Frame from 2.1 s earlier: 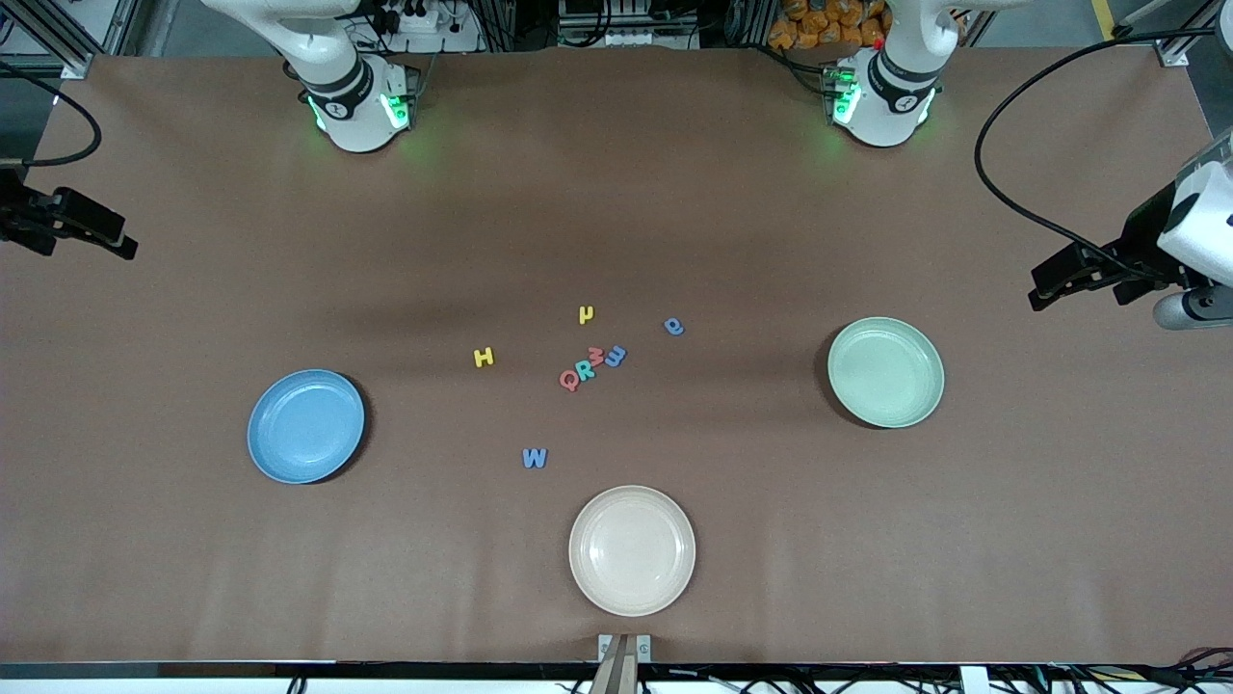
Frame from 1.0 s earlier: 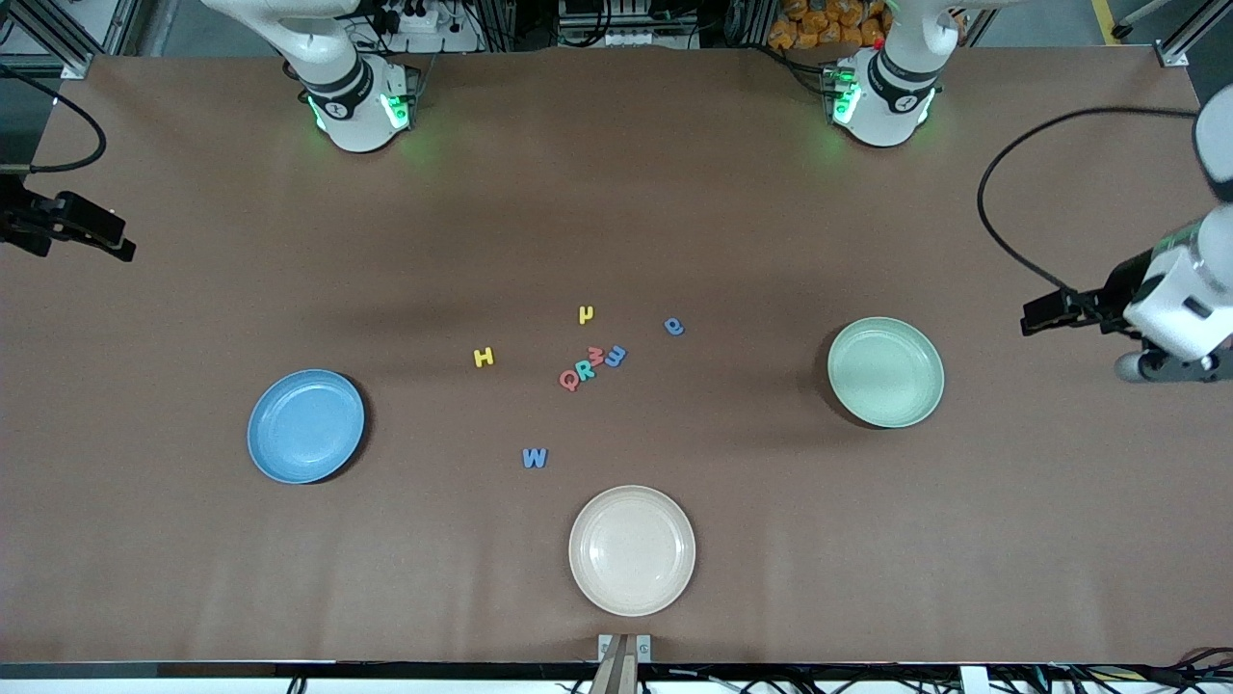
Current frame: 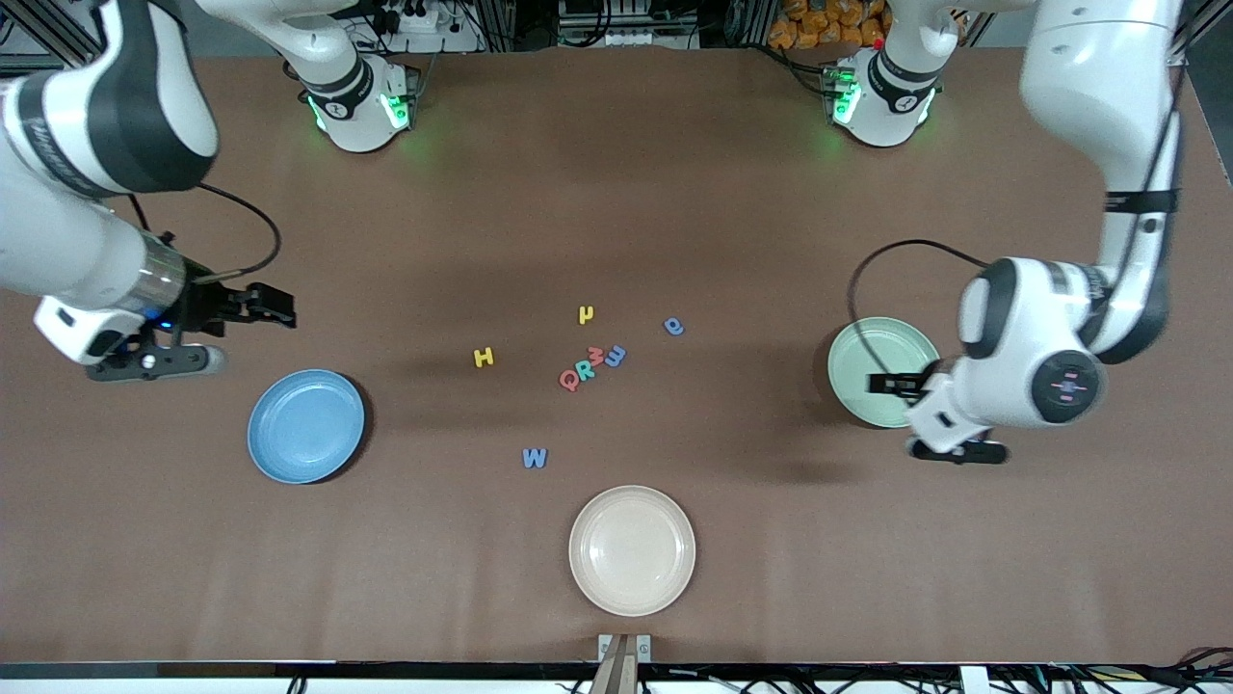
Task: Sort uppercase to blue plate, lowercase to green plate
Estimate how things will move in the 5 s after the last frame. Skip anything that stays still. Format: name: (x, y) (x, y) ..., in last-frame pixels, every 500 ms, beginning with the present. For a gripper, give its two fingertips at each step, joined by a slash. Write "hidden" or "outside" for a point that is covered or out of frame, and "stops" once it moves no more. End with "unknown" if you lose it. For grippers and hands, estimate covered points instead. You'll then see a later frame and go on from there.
robot's left gripper: (876, 387)/(933, 390) (743, 370)/(797, 368) (671, 376)/(721, 366) (643, 365)/(690, 351) (648, 361)/(693, 347) (647, 344)/(692, 331) (654, 335)/(699, 322) (655, 336)/(697, 324) (661, 334)/(689, 327) (659, 334)/(686, 326) (657, 333)/(678, 327)
robot's right gripper: (228, 329)/(293, 321) (299, 345)/(359, 334) (363, 352)/(418, 340) (422, 365)/(473, 355) (444, 372)/(493, 363) (451, 361)/(500, 355) (461, 360)/(508, 354) (460, 359)/(506, 353) (476, 359)/(493, 357) (450, 376)/(467, 375) (341, 409)/(360, 408)

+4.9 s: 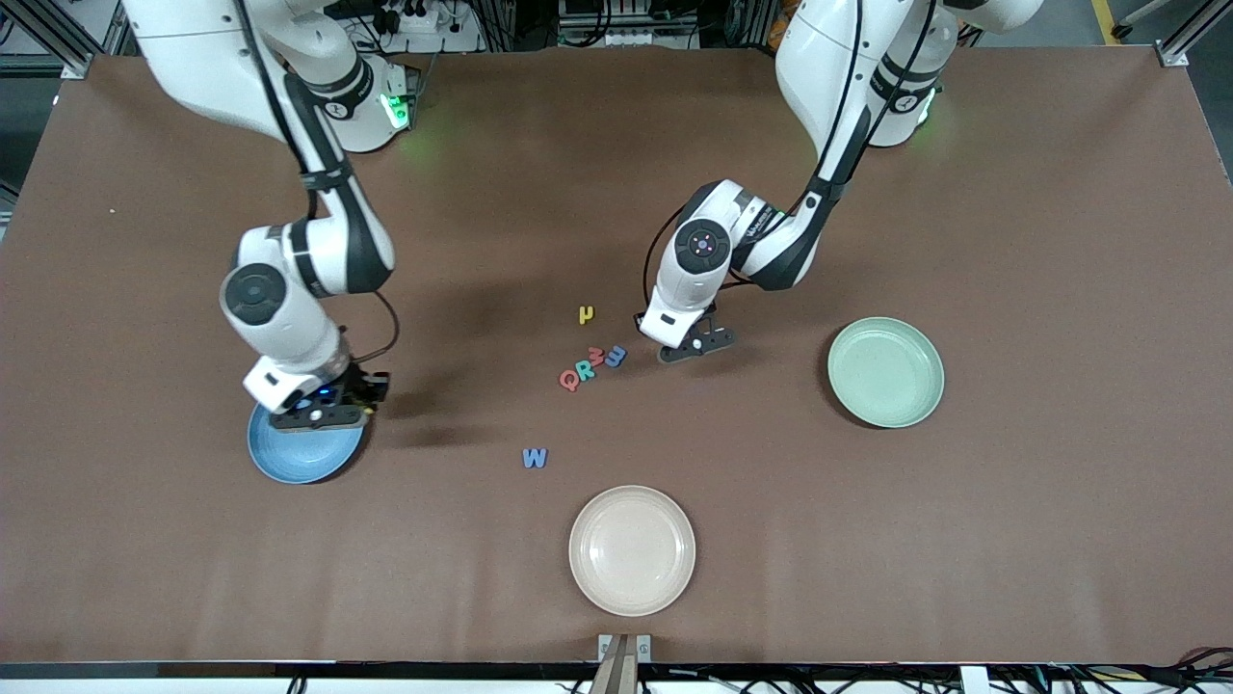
robot's left gripper: (655, 333)/(678, 327) (664, 331)/(677, 327) (712, 343)/(726, 341) (815, 360)/(831, 360) (867, 376)/(884, 377) (805, 371)/(852, 370) (686, 361)/(738, 350) (639, 353)/(689, 342) (623, 359)/(674, 354) (620, 364)/(671, 365) (590, 355)/(640, 362)
robot's right gripper: (356, 407)/(375, 405) (269, 419)/(289, 416) (248, 422)/(287, 415) (244, 432)/(302, 423) (322, 450)/(376, 446) (395, 466)/(447, 468) (466, 456)/(518, 461) (503, 455)/(552, 462) (504, 457)/(553, 464) (511, 455)/(555, 460) (524, 460)/(546, 463)

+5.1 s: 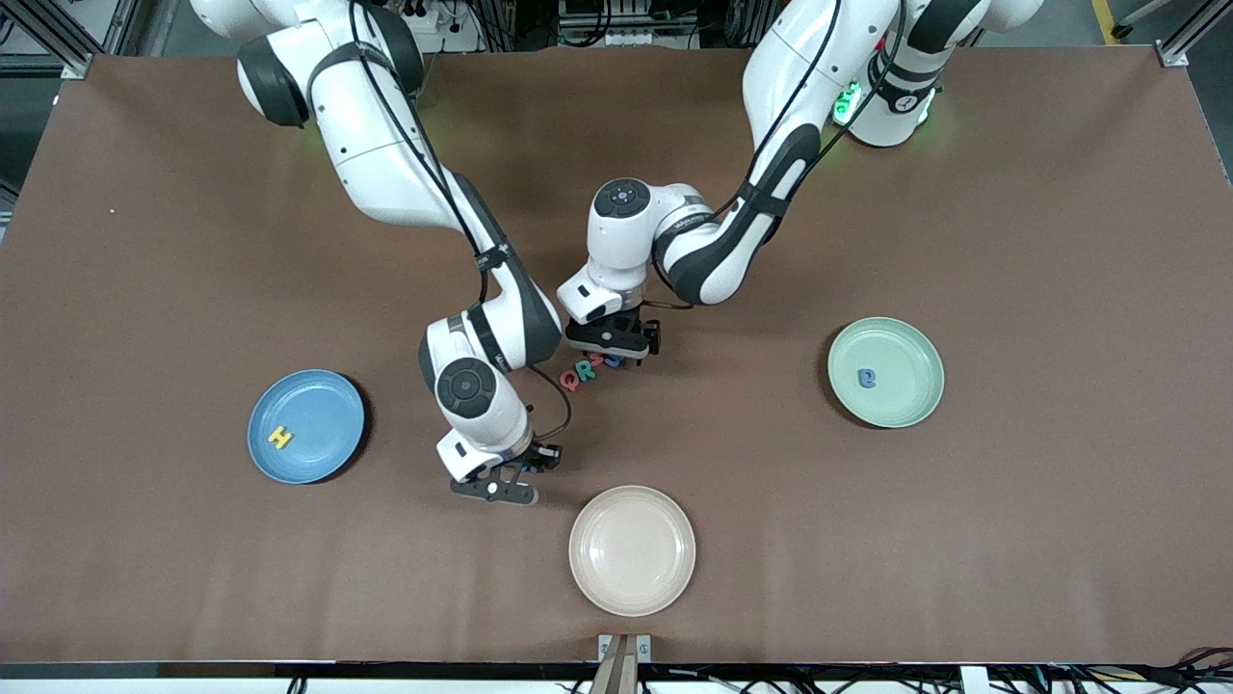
robot's left gripper: (586, 353)/(636, 361) (576, 345)/(625, 354) (580, 329)/(628, 326) (573, 327)/(621, 320) (562, 321)/(609, 314) (563, 323)/(610, 316) (568, 325)/(604, 320) (572, 326)/(594, 322) (576, 326)/(588, 324) stops
robot's right gripper: (519, 463)/(540, 466) (436, 478)/(459, 481) (348, 468)/(373, 468) (294, 452)/(318, 450) (275, 447)/(325, 442) (275, 448)/(330, 443) (279, 447)/(334, 445) (285, 447)/(340, 445) (284, 446)/(339, 445) (283, 447)/(339, 445) (294, 446)/(350, 446)

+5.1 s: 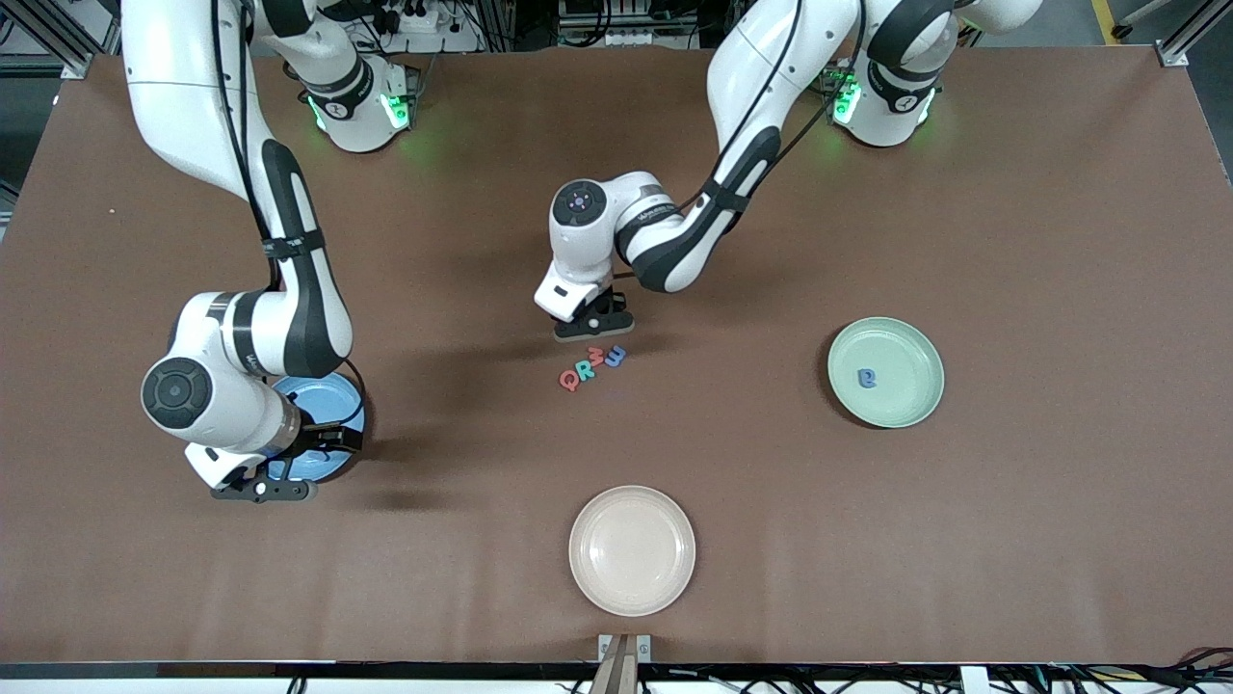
red uppercase letter Q: (568, 380) (568, 380) (568, 380) (568, 380) hidden hidden hidden (568, 384) (562, 396) (549, 411) hidden
robot's left gripper: (584, 329)/(589, 328) (628, 338)/(633, 338) (702, 356)/(707, 356) (812, 380)/(817, 381) (876, 383)/(881, 384) (896, 380)/(902, 382) (855, 374)/(892, 386) (822, 376)/(875, 388) (736, 390)/(790, 395) (688, 389)/(741, 391) (637, 372)/(687, 376)
robot's right gripper: (296, 447)/(352, 447) (338, 439)/(393, 444) (443, 407)/(494, 423) (524, 376)/(565, 404) (543, 370)/(578, 403) (555, 363)/(587, 397) (557, 362)/(589, 397) (558, 366)/(585, 396) (568, 377)/(581, 390) (532, 408)/(545, 423) (423, 446)/(439, 458)

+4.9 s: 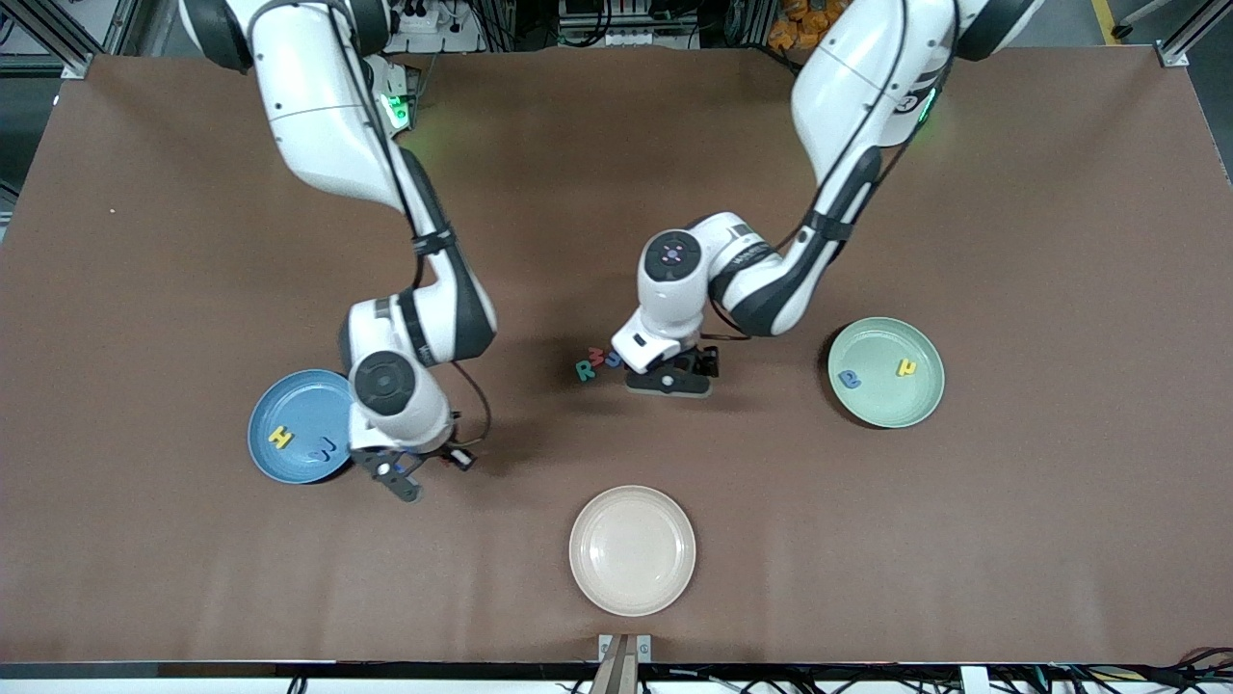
robot's left gripper: (645, 377)/(695, 381) (607, 355)/(656, 358) (595, 343)/(642, 355) (600, 339)/(639, 364) (602, 338)/(637, 368) (605, 341)/(638, 371) (605, 346)/(631, 367) (607, 349)/(629, 367) (609, 353)/(624, 365) stops
robot's right gripper: (440, 444)/(456, 456) (335, 447)/(354, 456) (276, 446)/(297, 452) (264, 439)/(302, 448) (253, 437)/(307, 448) (253, 436)/(307, 448) (253, 435)/(308, 446) (254, 434)/(308, 446) (257, 434)/(311, 445) (262, 434)/(316, 444) (273, 434)/(327, 443)

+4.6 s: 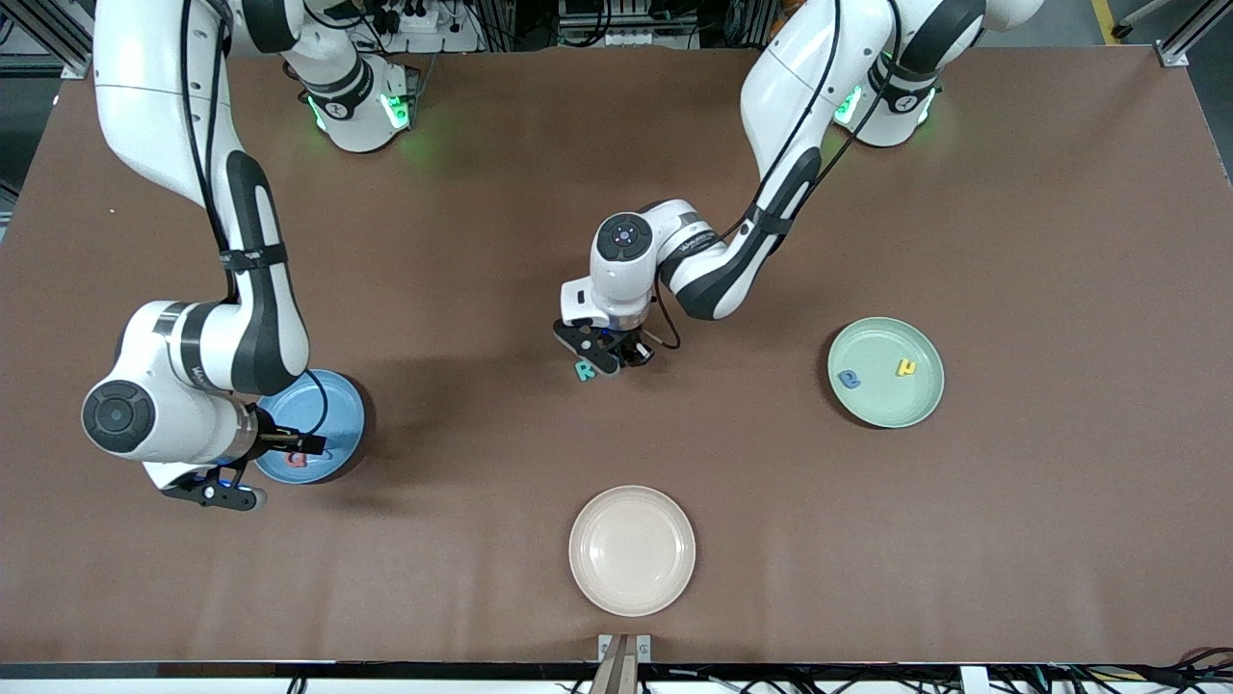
robot's left gripper: (610, 354)/(621, 363) (618, 354)/(629, 362) (651, 357)/(663, 365) (756, 379)/(769, 389) (860, 393)/(873, 403) (858, 374)/(886, 394) (826, 365)/(876, 387) (820, 367)/(873, 383) (814, 369)/(867, 383) (782, 373)/(834, 384) (714, 382)/(765, 392)
robot's right gripper: (262, 434)/(317, 444) (283, 434)/(337, 442) (375, 425)/(429, 425) (492, 401)/(544, 403) (540, 378)/(588, 388) (563, 366)/(607, 384) (561, 364)/(603, 384) (574, 370)/(599, 383) (582, 373)/(596, 379) (566, 392)/(579, 399) (475, 434)/(490, 441)

